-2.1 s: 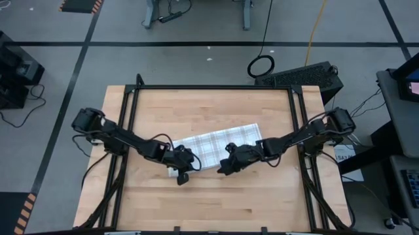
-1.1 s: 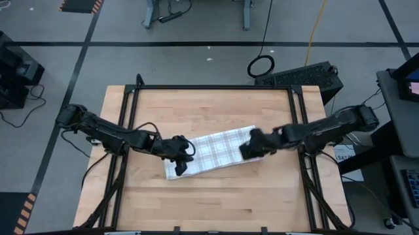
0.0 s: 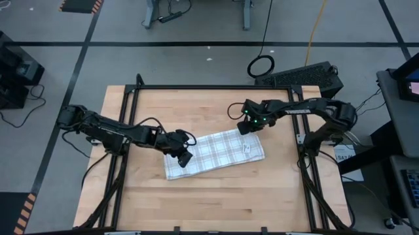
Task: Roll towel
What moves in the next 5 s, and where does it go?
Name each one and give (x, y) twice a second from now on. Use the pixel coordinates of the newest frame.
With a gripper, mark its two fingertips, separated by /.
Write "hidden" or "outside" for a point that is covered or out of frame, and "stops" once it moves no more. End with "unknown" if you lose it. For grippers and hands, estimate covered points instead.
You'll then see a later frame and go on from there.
robot's left gripper: (192, 155)/(192, 156) (182, 139)/(182, 139) (168, 146)/(168, 146) (159, 150)/(161, 154) (159, 147)/(163, 153) (159, 150)/(161, 155) (161, 155)/(161, 155) (159, 160)/(159, 160) (163, 167)/(163, 167) (167, 169)/(167, 169) (169, 168)/(169, 168)
robot's right gripper: (249, 131)/(249, 131) (241, 125)/(241, 125) (244, 120)/(244, 120) (238, 130)/(238, 130) (236, 129)/(236, 129) (236, 136)/(236, 136) (236, 137)/(236, 137) (232, 151)/(232, 151) (215, 176)/(216, 176) (186, 185)/(187, 185) (186, 178)/(186, 178)

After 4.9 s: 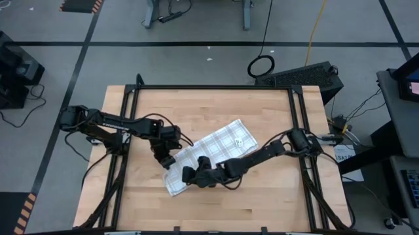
white plaid towel: (208, 157) (209, 158) (211, 159) (214, 156) (214, 156) (214, 156) (214, 156) (214, 156) (214, 156) (218, 154) (222, 157)
robot's left gripper: (168, 168)/(168, 169) (170, 168)/(170, 169) (165, 173)/(166, 174) (177, 176)/(177, 176) (181, 177)/(181, 178) (180, 178)/(180, 178) (180, 178)/(180, 178) (180, 177)/(180, 178) (180, 178)/(180, 178) (187, 182)/(187, 182) (198, 184)/(198, 184)
robot's right gripper: (185, 179)/(185, 179) (194, 178)/(194, 178) (204, 182)/(204, 182) (213, 183)/(213, 183) (200, 193)/(202, 194) (189, 198)/(196, 202) (187, 197)/(195, 201) (187, 197)/(194, 200) (192, 194)/(193, 194) (205, 194)/(205, 194) (230, 190)/(230, 190)

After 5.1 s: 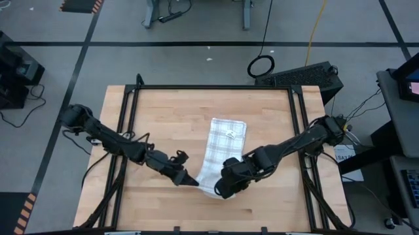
white plaid towel: (223, 157) (224, 160) (224, 163) (225, 165) (224, 170) (224, 170) (222, 165) (221, 159) (218, 150) (215, 143) (215, 143)
robot's left gripper: (198, 185)/(198, 185) (200, 197)/(200, 197) (200, 196)/(200, 196) (197, 195)/(198, 195) (185, 204)/(190, 207) (208, 146)/(210, 148) (214, 130)/(214, 132) (212, 132)/(212, 134) (201, 115)/(202, 116) (200, 112)/(201, 113) (202, 145)/(202, 150)
robot's right gripper: (232, 192)/(232, 192) (236, 200)/(236, 200) (241, 205)/(244, 204) (247, 197)/(254, 191) (247, 173)/(256, 167) (246, 140)/(254, 137) (251, 120)/(252, 120) (251, 117)/(251, 117) (251, 115)/(251, 115) (244, 125)/(244, 125) (252, 135)/(252, 135)

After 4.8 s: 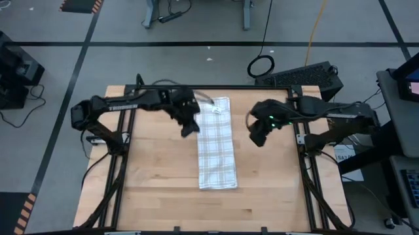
white plaid towel: (215, 143) (215, 143) (215, 143) (215, 143) (216, 143) (216, 143) (216, 144) (216, 145) (217, 146) (218, 151) (219, 155)
robot's left gripper: (199, 128)/(199, 131) (203, 155)/(206, 164) (201, 172)/(201, 183) (203, 182)/(200, 193) (206, 184)/(205, 194) (206, 184)/(205, 195) (205, 183)/(204, 194) (204, 184)/(205, 195) (205, 187)/(203, 197) (206, 188)/(204, 192) (206, 195)/(206, 195)
robot's right gripper: (249, 129)/(249, 128) (256, 156)/(256, 155) (254, 171)/(254, 167) (244, 192)/(238, 180) (236, 195)/(232, 183) (234, 192)/(232, 184) (234, 189)/(233, 186) (235, 189)/(235, 189) (235, 188)/(235, 188) (234, 188)/(234, 188) (237, 195)/(237, 195)

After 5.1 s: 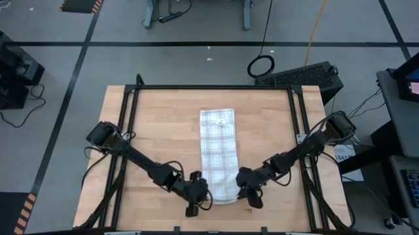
robot's left gripper: (207, 199)/(207, 199) (208, 200)/(208, 200) (211, 201)/(211, 201) (209, 195)/(210, 195) (210, 191)/(210, 191) (209, 189)/(209, 189) (209, 189)/(209, 189) (208, 188)/(208, 189) (208, 188)/(208, 188) (208, 191)/(209, 194) (205, 186)/(206, 200)
robot's right gripper: (238, 197)/(238, 197) (241, 201)/(241, 201) (246, 199)/(246, 199) (245, 199)/(245, 198) (242, 197)/(242, 196) (247, 200)/(243, 193) (242, 204)/(240, 189) (238, 201)/(236, 191) (237, 196)/(237, 195) (237, 195)/(237, 195) (235, 191)/(235, 191)

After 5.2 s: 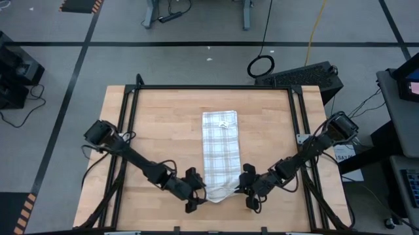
white plaid towel: (222, 155) (222, 155) (222, 156) (220, 158) (220, 161) (219, 163) (218, 161) (218, 158) (218, 155) (219, 161) (219, 162)
robot's left gripper: (206, 187)/(206, 202) (207, 188)/(208, 202) (208, 194)/(208, 199) (207, 206)/(207, 206) (209, 206)/(209, 206) (206, 199)/(206, 200) (207, 196)/(207, 197) (208, 193)/(208, 193) (201, 185)/(201, 185) (205, 201)/(205, 201) (205, 195)/(205, 195)
robot's right gripper: (234, 191)/(234, 191) (234, 190)/(234, 190) (234, 190)/(234, 190) (236, 196)/(236, 196) (240, 206)/(240, 206) (237, 204)/(237, 204) (236, 196)/(236, 196) (235, 193)/(235, 193) (236, 182)/(236, 182) (240, 200)/(240, 200) (239, 203)/(239, 203)

